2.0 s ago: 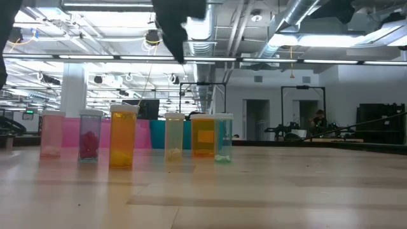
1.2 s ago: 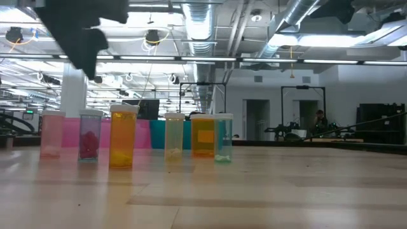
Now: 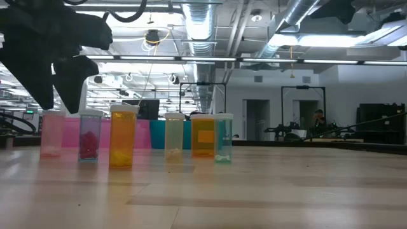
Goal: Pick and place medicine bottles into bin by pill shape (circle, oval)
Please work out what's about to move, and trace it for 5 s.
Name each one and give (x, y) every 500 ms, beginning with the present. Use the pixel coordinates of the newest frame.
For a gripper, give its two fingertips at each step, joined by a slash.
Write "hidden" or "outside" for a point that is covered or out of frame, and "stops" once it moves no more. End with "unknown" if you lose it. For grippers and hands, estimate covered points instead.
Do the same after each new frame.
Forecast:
pink pill bottle: (52, 134) (53, 134) (53, 134) (69, 124) (97, 109) (130, 94) (139, 109) hidden hidden hidden hidden
robot's left gripper: (75, 113)/(49, 109) (72, 122)/(45, 121) (59, 123)/(44, 121) (62, 121)/(51, 120) (105, 102)/(104, 99) (132, 84)/(137, 82) (135, 104)/(141, 104) (142, 123)/(147, 124) (146, 123)/(152, 125) (142, 128)/(147, 130) (144, 129)/(150, 130)

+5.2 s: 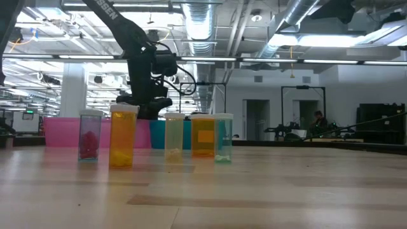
blue bottle with red pills: (90, 135) (90, 135) (90, 135) (90, 135) (90, 135) (90, 135) (90, 135) (90, 135) (90, 135) (93, 132) (109, 117)
robot's left gripper: (143, 129)/(152, 131) (141, 130)/(152, 132) (133, 129)/(146, 131) (142, 80)/(150, 72) (128, 68)/(117, 50) (119, 101)/(91, 91) (108, 119)/(76, 112) (108, 119)/(82, 114) (104, 118)/(86, 115) (100, 117)/(89, 115) (128, 89)/(124, 84)

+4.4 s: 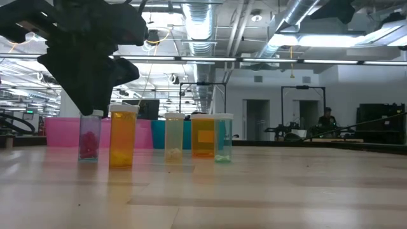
blue bottle with red pills: (90, 135) (106, 120) (121, 105) (131, 95) hidden hidden hidden hidden hidden hidden hidden
robot's left gripper: (102, 117)/(90, 115) (118, 98)/(112, 94) (143, 78)/(146, 77) (126, 99)/(131, 99) (130, 114)/(135, 114) (130, 118)/(136, 119) (131, 125)/(137, 126) (131, 123)/(141, 125) (136, 111)/(147, 112) (177, 90)/(184, 83) (207, 79)/(207, 66)

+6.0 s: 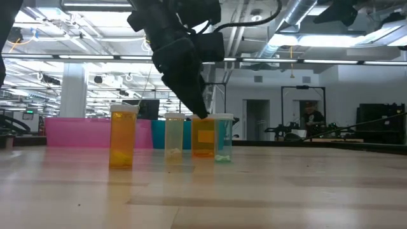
wide amber bottle with label: (203, 135) (202, 135) (200, 123) (193, 113) (184, 110) (177, 111) (174, 117) hidden hidden hidden hidden
robot's left gripper: (207, 122)/(204, 119) (204, 126)/(202, 124) (202, 121)/(204, 119) (188, 85)/(197, 84) (170, 101)/(179, 101) (174, 104)/(183, 104) (170, 113)/(179, 113) (172, 121)/(180, 122) (171, 121)/(179, 122) (166, 126)/(175, 128) (167, 126)/(178, 127)

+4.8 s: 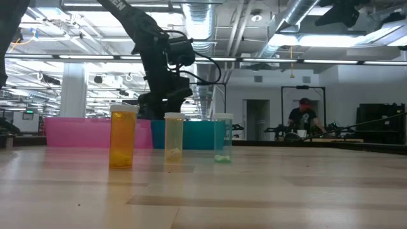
robot's left gripper: (168, 126)/(177, 127) (168, 123)/(181, 123) (172, 96)/(185, 92) (155, 85)/(167, 83) (132, 102)/(143, 104) (127, 113)/(137, 117) (128, 120)/(135, 123) (124, 125)/(131, 127) (129, 124)/(134, 126) (133, 122)/(136, 123) (165, 91)/(169, 90)
robot's right gripper: (319, 7)/(316, 24) (319, 7)/(316, 24) (319, 7)/(315, 24) (319, 7)/(315, 24) (317, 4)/(313, 21) outside/(311, 17) stops

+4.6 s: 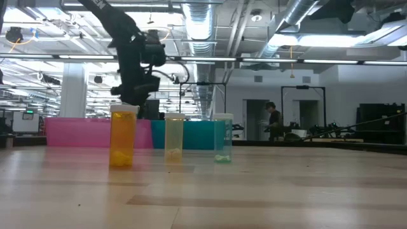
blue bottle with red pills: hidden (179, 90) (200, 78) (196, 110) hidden hidden hidden hidden hidden hidden hidden
robot's left gripper: (136, 119)/(140, 119) (175, 82)/(178, 81) (195, 72)/(198, 71) (194, 104)/(197, 104) (193, 117)/(195, 117) (192, 123)/(194, 124) (192, 122)/(195, 124) (193, 119)/(197, 120) (197, 86)/(202, 83) (189, 65)/(186, 49) (186, 99)/(181, 86)

